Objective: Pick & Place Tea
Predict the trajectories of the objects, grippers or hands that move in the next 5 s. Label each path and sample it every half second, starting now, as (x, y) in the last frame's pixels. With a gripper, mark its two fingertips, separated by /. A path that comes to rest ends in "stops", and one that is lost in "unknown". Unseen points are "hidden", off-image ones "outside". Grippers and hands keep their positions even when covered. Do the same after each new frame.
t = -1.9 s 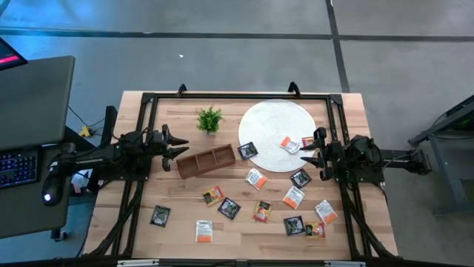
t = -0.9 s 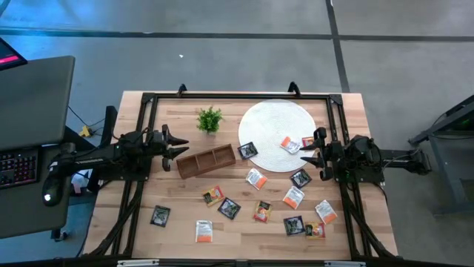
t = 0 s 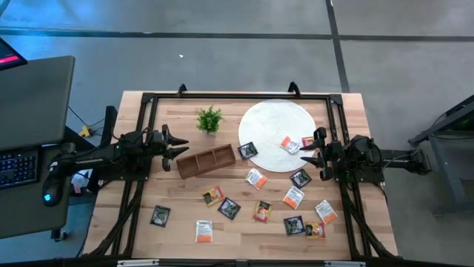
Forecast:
robot's left gripper: (189, 143)/(189, 149) (189, 143)/(189, 148) (176, 151)/(176, 156) (173, 187)/(172, 192) (163, 209)/(163, 215) (164, 206)/(165, 212) (177, 195)/(178, 196) (189, 158)/(189, 158) (187, 157)/(188, 159) (196, 153)/(199, 158) (200, 144)/(204, 149)
robot's right gripper: (301, 158)/(300, 150) (303, 151)/(303, 143) (305, 141)/(306, 134) (303, 143)/(304, 135) (303, 143)/(303, 136) (303, 143)/(303, 136) (304, 141)/(304, 134) (305, 140)/(306, 133) (305, 140)/(306, 133) (302, 141)/(302, 134) (268, 146)/(270, 140)

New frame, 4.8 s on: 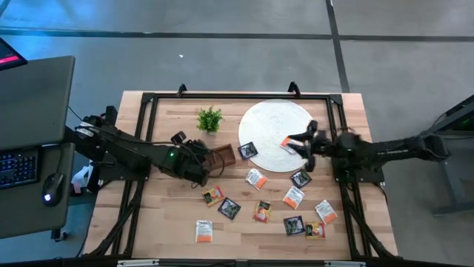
black tea packet: (247, 151) (247, 151) (246, 150) (247, 148) (236, 145) (196, 161) hidden hidden (190, 173) (190, 172) hidden
robot's left gripper: (200, 144)/(204, 149) (200, 145)/(203, 150) (199, 144)/(203, 150) (199, 144)/(203, 149) (191, 132)/(195, 137) (184, 119)/(189, 125) (182, 119)/(187, 125) (182, 119)/(187, 125) (182, 120)/(187, 126) (183, 131)/(187, 137) (195, 155)/(199, 161)
robot's right gripper: (284, 145)/(285, 138) (253, 140)/(257, 136) (247, 149)/(251, 145) (251, 146)/(251, 146) (236, 140)/(236, 140) (194, 154)/(194, 154) (187, 162)/(187, 161) (186, 167)/(185, 163) (201, 152)/(199, 147) (270, 144)/(271, 139) (290, 176)/(292, 171)

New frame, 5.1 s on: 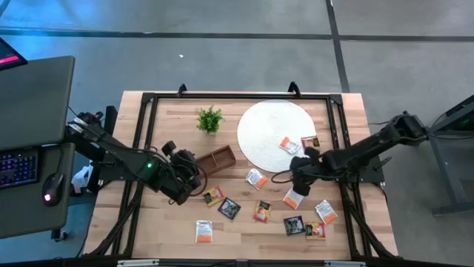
black tea packet: hidden hidden hidden (267, 159) hidden hidden hidden (191, 172) hidden hidden hidden
robot's left gripper: (195, 155)/(199, 161) (195, 155)/(199, 161) (195, 155)/(199, 161) (196, 153)/(200, 158) (193, 145)/(197, 150) (192, 144)/(196, 150) (192, 145)/(196, 150) (192, 146)/(196, 152) (192, 149)/(196, 155) (212, 182)/(211, 190) (230, 198)/(227, 203)
robot's right gripper: (295, 174)/(298, 168) (302, 177)/(306, 171) (301, 175)/(303, 172) (253, 153)/(253, 152) (200, 156)/(200, 156) (189, 166)/(189, 166) (189, 166)/(189, 163) (197, 164)/(196, 159) (256, 158)/(256, 154) (267, 197)/(267, 193) (264, 188)/(264, 184)

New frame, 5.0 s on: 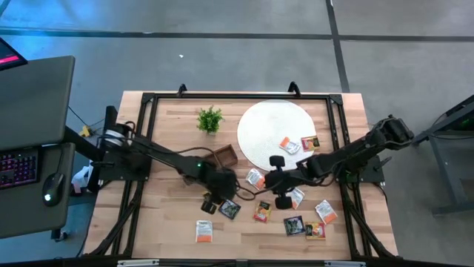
black tea packet: (229, 208) (229, 209) (232, 209) (233, 205) (236, 197) (242, 191) (242, 191) (242, 191) (243, 189) stops
robot's left gripper: (230, 198)/(227, 203) (240, 203)/(233, 212) (241, 203)/(235, 212) (239, 197)/(239, 198) (242, 189)/(242, 189) (239, 184)/(239, 184) (238, 184)/(238, 184) (242, 183)/(240, 189) (242, 182)/(240, 187) (240, 182)/(240, 182) (240, 183)/(240, 183)
robot's right gripper: (264, 188)/(264, 184) (264, 188)/(263, 184) (263, 188)/(263, 184) (263, 188)/(263, 184) (263, 188)/(263, 184) (262, 188)/(261, 184) (261, 188)/(261, 184) (261, 188)/(261, 184) (261, 188)/(261, 184) (260, 186)/(259, 183) (253, 189)/(252, 184)

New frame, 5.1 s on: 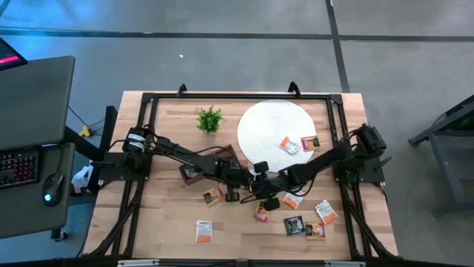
black tea packet: (244, 185) hidden hidden hidden hidden hidden hidden hidden hidden (222, 170) (199, 168)
robot's left gripper: (240, 183)/(240, 183) (241, 185)/(241, 185) (241, 185)/(241, 185) (238, 182)/(238, 182) (237, 182)/(237, 182) (242, 183)/(242, 183) (241, 183)/(241, 183) (235, 181)/(235, 181) (225, 172)/(226, 177) (201, 149)/(203, 155) (187, 133)/(190, 138)
robot's right gripper: (253, 190)/(252, 184) (250, 186)/(248, 179) (253, 186)/(252, 184) (251, 185)/(251, 185) (253, 187)/(251, 183) (252, 186)/(249, 181) (250, 183)/(250, 182) (251, 183)/(251, 183) (250, 178)/(250, 178) (228, 179)/(228, 179) (194, 171)/(194, 171)

